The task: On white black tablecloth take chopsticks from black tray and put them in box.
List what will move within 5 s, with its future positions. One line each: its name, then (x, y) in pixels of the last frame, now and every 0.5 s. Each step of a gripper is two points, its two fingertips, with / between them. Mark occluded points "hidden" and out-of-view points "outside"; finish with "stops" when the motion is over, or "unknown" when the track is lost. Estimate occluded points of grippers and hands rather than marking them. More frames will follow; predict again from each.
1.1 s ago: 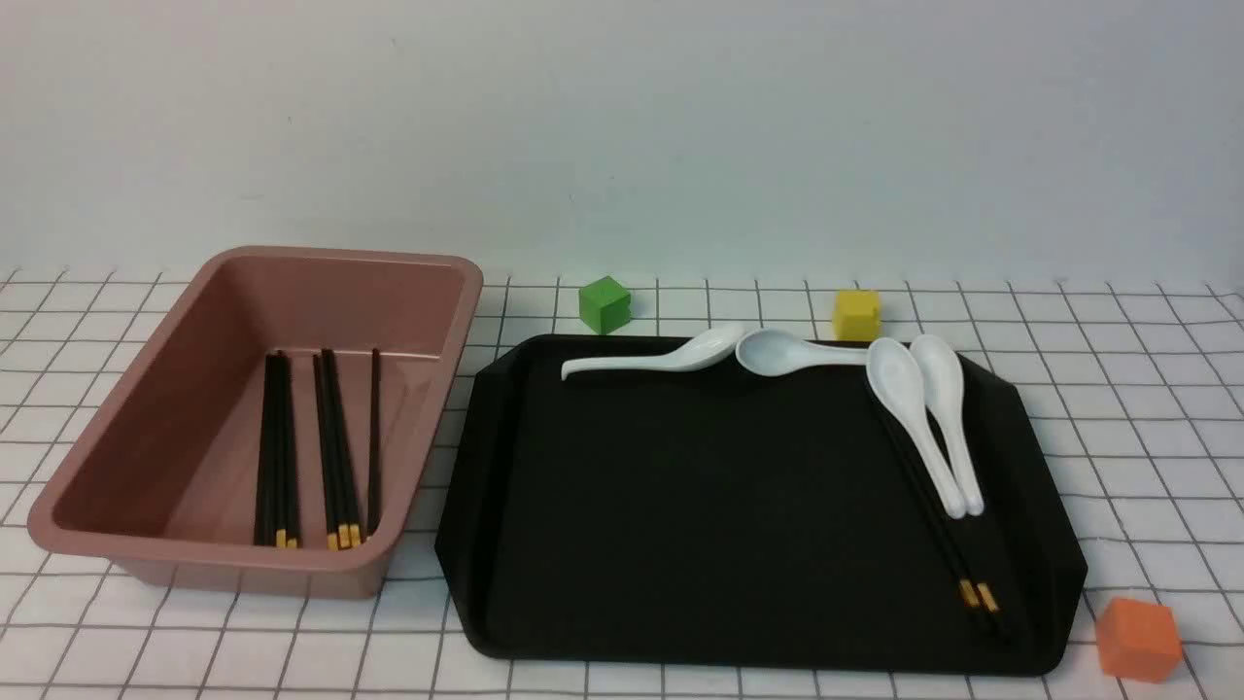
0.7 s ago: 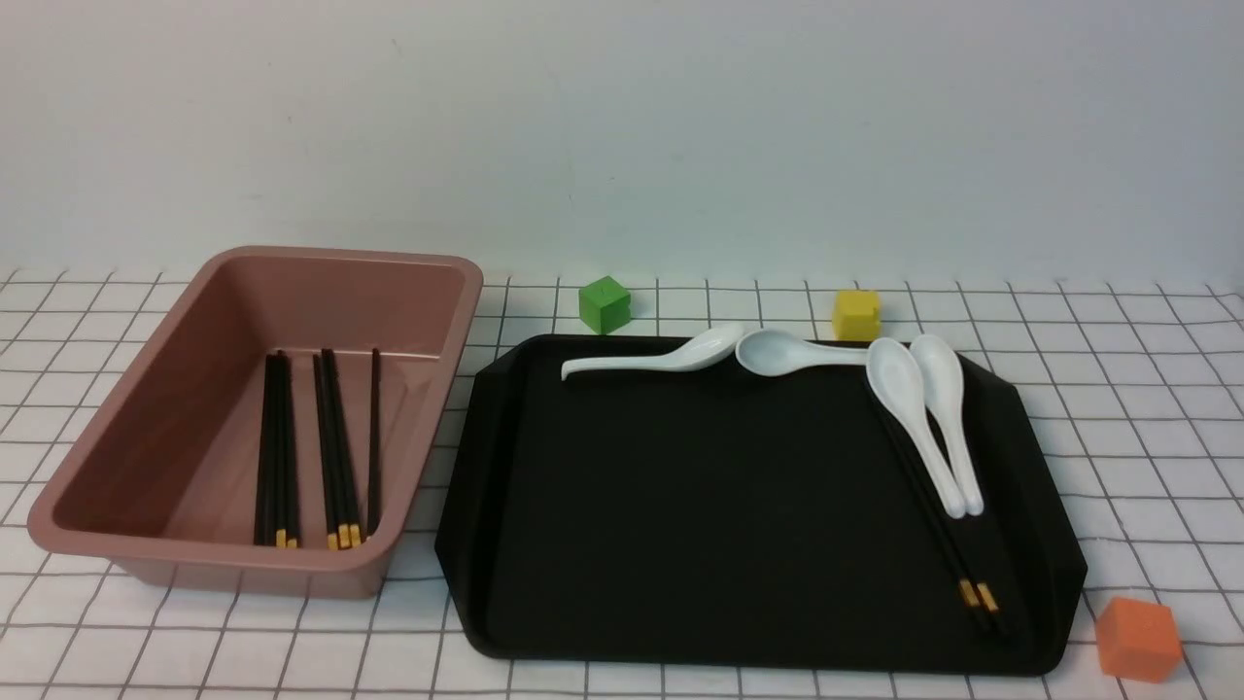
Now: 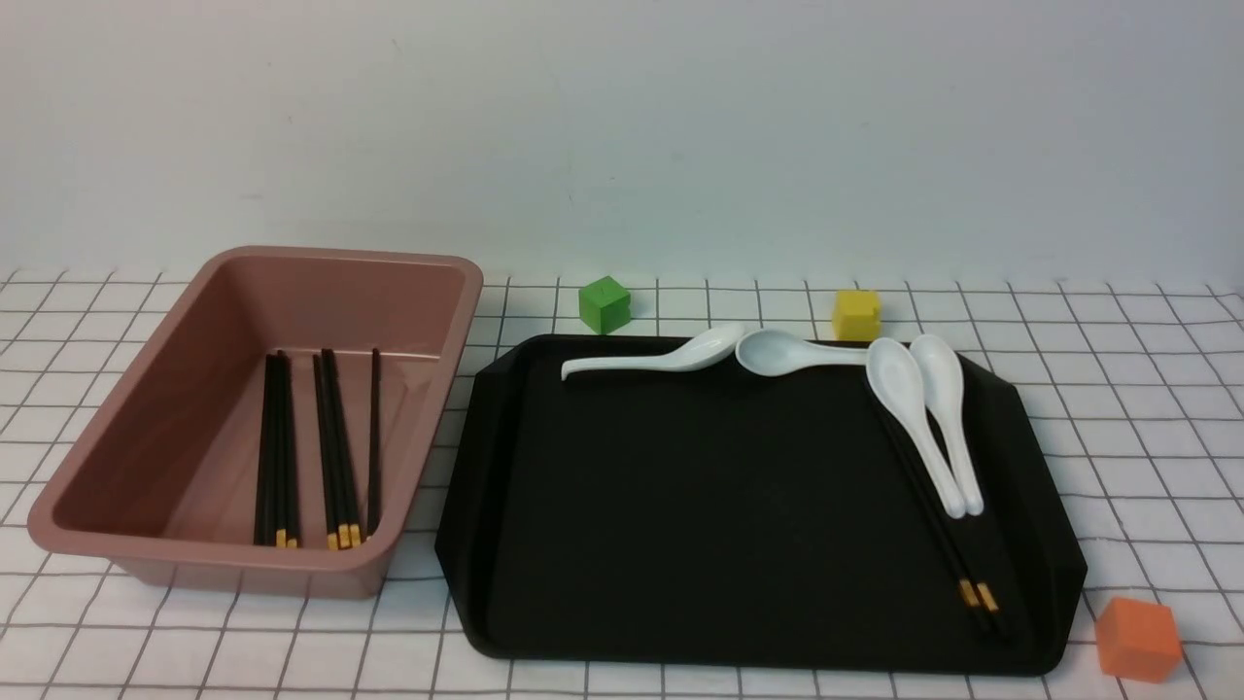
pair of black chopsticks with gold bands: (937, 507) (937, 507) (937, 507) (937, 507) (937, 507) (900, 490) (789, 439) (338, 319) (315, 450) (325, 445) (327, 445)
robot's right gripper: outside outside outside outside (1034, 592)/(1079, 589) (942, 601)/(992, 594) (848, 558)/(870, 554) (350, 409)/(374, 406) (375, 416)/(391, 411) (818, 297)/(818, 297) (866, 567)/(867, 566)

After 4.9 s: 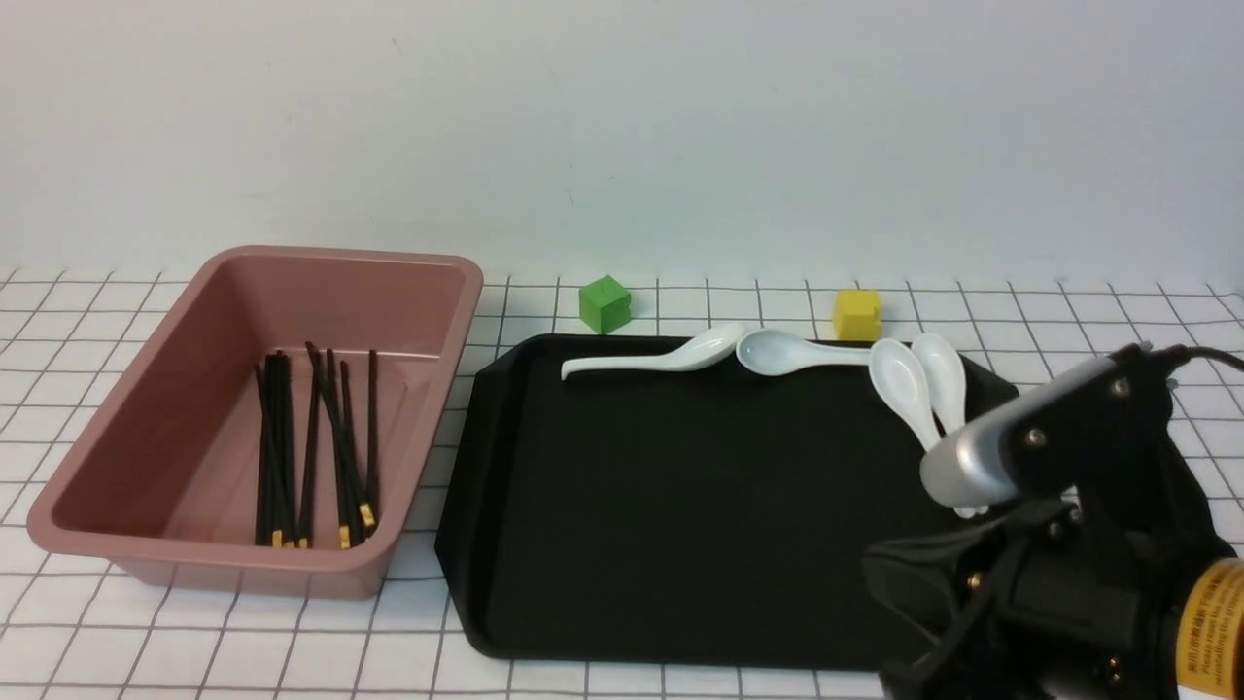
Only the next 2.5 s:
robot's right gripper: (871, 570)/(872, 569) (865, 566)/(868, 564) (1110, 599)/(1115, 596) outside stops

